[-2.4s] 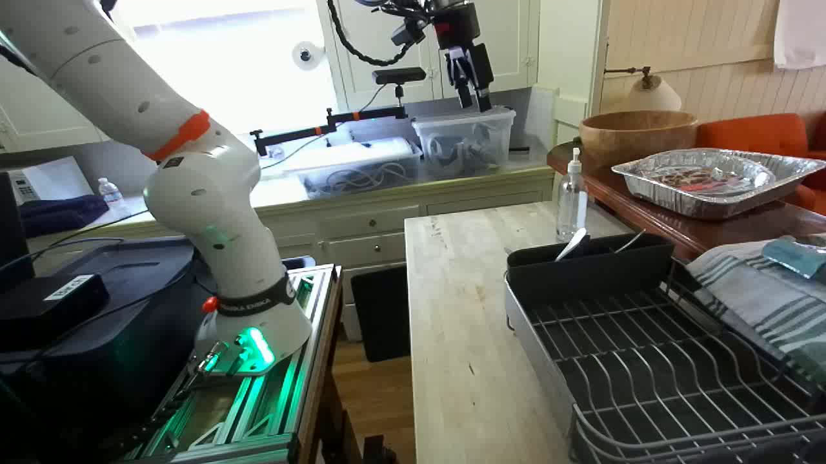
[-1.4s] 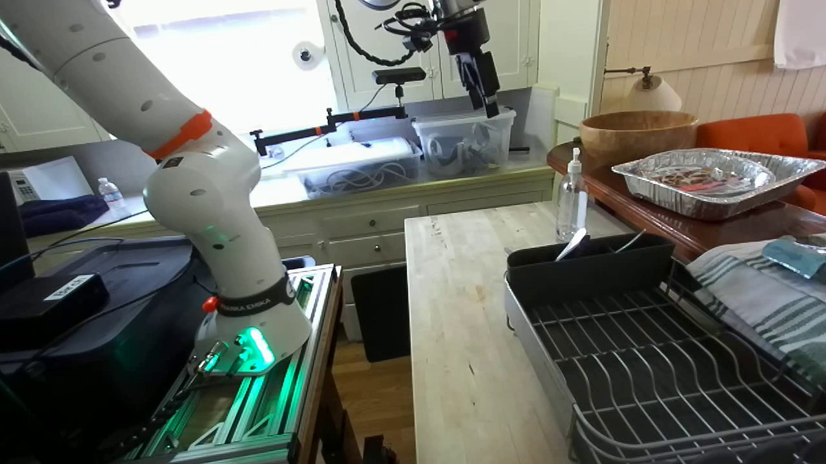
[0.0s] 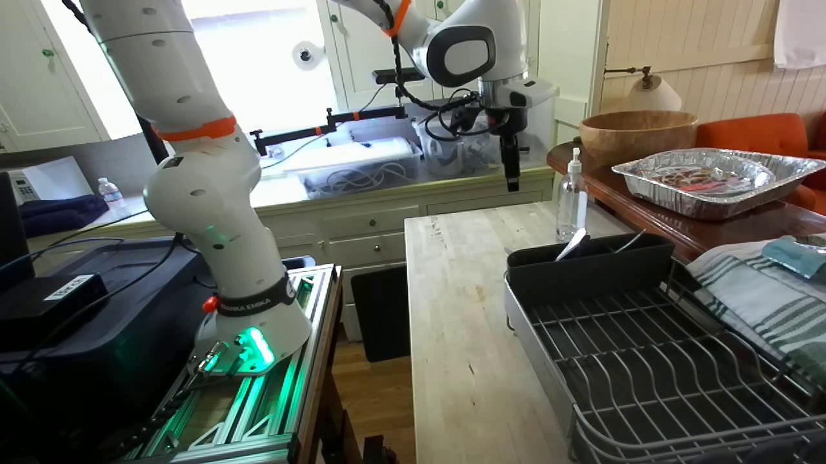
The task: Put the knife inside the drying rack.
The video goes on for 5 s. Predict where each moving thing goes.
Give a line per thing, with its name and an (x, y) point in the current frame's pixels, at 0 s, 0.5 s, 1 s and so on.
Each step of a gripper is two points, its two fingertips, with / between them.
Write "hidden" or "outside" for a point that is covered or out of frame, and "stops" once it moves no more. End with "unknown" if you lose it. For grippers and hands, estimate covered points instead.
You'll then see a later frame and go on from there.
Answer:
gripper: (514, 190)/(511, 171) (518, 206)/(521, 184) (519, 227)/(528, 204) (519, 242)/(531, 219) (523, 255)/(536, 233) (526, 265)/(539, 244) (526, 272)/(539, 251) (527, 277)/(539, 257) (532, 274)/(538, 265) (533, 270)/(536, 266) (532, 256)/(534, 252)

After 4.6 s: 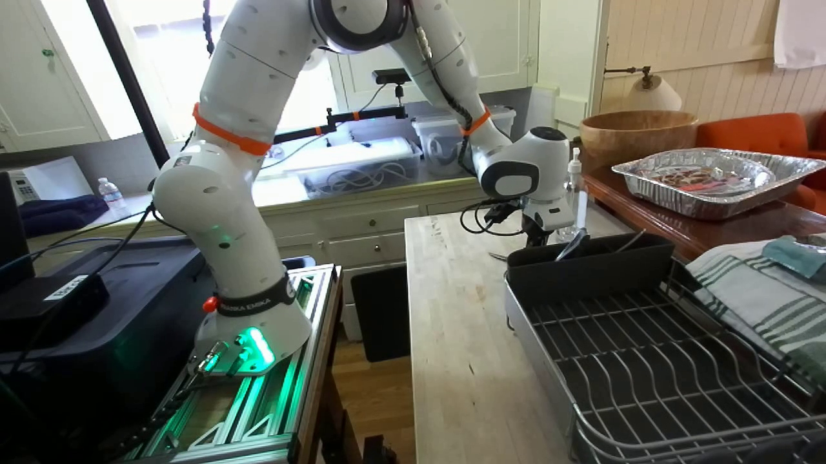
silver table knife: (537, 264) (539, 246) (542, 225) (555, 204) (577, 188) (603, 177) (620, 169) (633, 164) (644, 161) (648, 169) (654, 173)
gripper: (532, 269)/(534, 265) (533, 252)/(535, 247) (539, 230)/(540, 225) (549, 210)/(550, 205) (563, 195)/(563, 190) (591, 187)/(591, 182) (614, 181)/(614, 175) (628, 174)/(628, 169) (634, 173)/(634, 168) (638, 182)/(639, 177) (645, 185)/(647, 180)

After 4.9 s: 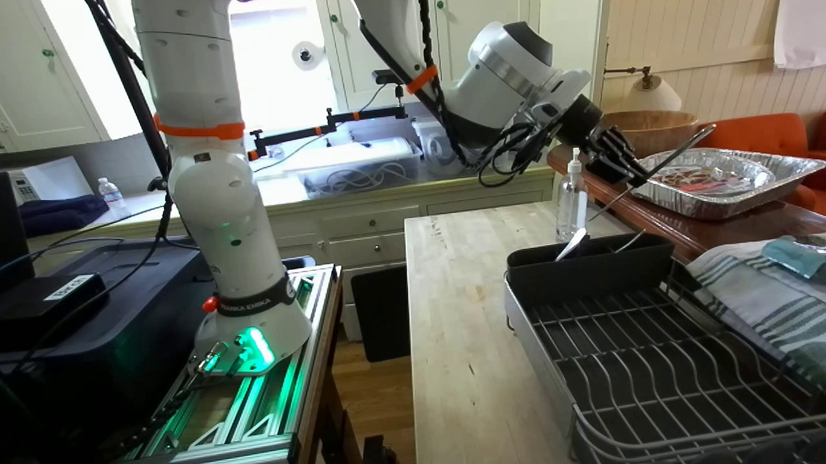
silver table knife: (653, 173) (659, 175) (661, 174) (665, 175) (668, 177) (671, 179) (669, 187) (668, 195) (677, 213) (686, 231) (694, 237)
gripper: (644, 185)/(645, 179) (650, 188)/(652, 182) (654, 185)/(656, 180) (662, 179)/(663, 174) (666, 182)/(666, 178) (667, 189)/(667, 185) (665, 194)/(665, 190) (662, 203)/(662, 199) (655, 210)/(654, 206) (648, 209)/(647, 206) (646, 204)/(645, 201)

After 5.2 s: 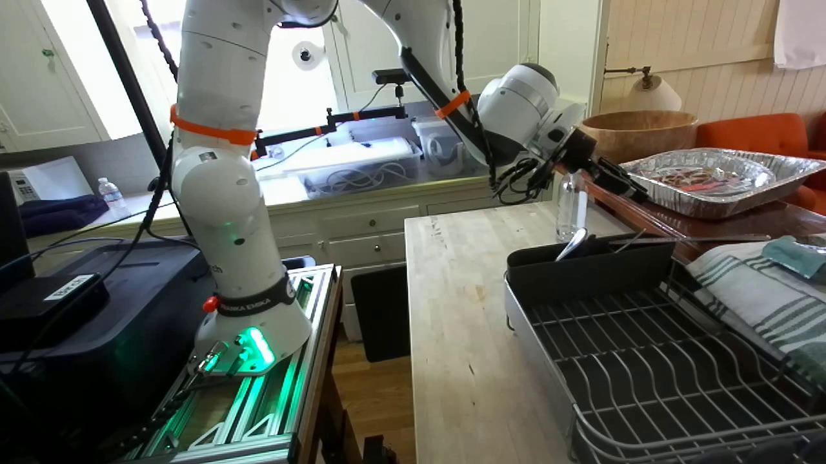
gripper: (645, 198)/(644, 193) (644, 180)/(640, 168) (637, 183)/(634, 166) (638, 198)/(633, 172) (633, 218)/(630, 190) (625, 218)/(621, 190) (629, 220)/(622, 193) (651, 201)/(642, 177) (685, 207)/(668, 183) (709, 227)/(685, 200) (716, 244)/(691, 216)

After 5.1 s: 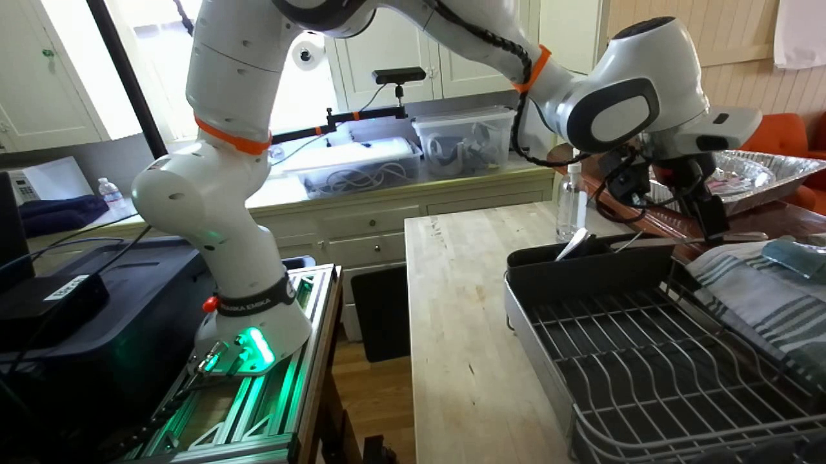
gripper: (716, 245)/(691, 217) (716, 249)/(698, 228) (721, 252)/(704, 232) (724, 252)/(704, 229) (723, 244)/(715, 235) (727, 249)/(706, 226) (728, 250)/(704, 224) (733, 259)/(706, 230) (719, 245)/(692, 218) (713, 242)/(687, 215) (709, 241)/(684, 214)

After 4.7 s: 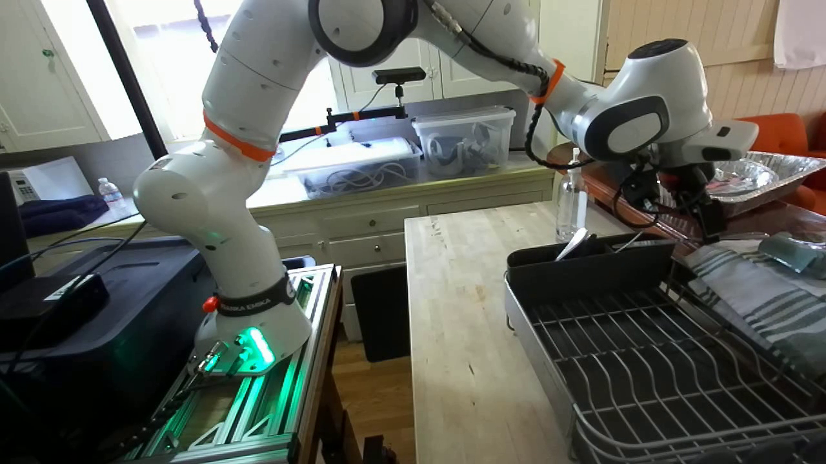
silver table knife: (697, 240) (697, 240) (697, 240) (697, 239) (698, 236) (698, 236) (697, 235) (697, 227) (697, 220) (695, 212) (690, 210)
gripper: (712, 242)/(686, 215) (708, 240)/(683, 213) (710, 240)/(685, 214) (715, 245)/(697, 225) (713, 240)/(708, 234) (713, 240)/(708, 234) (712, 238)/(707, 233) (713, 229)/(708, 224) (706, 218)/(700, 214) (705, 208)/(698, 205) (701, 206)/(695, 202)

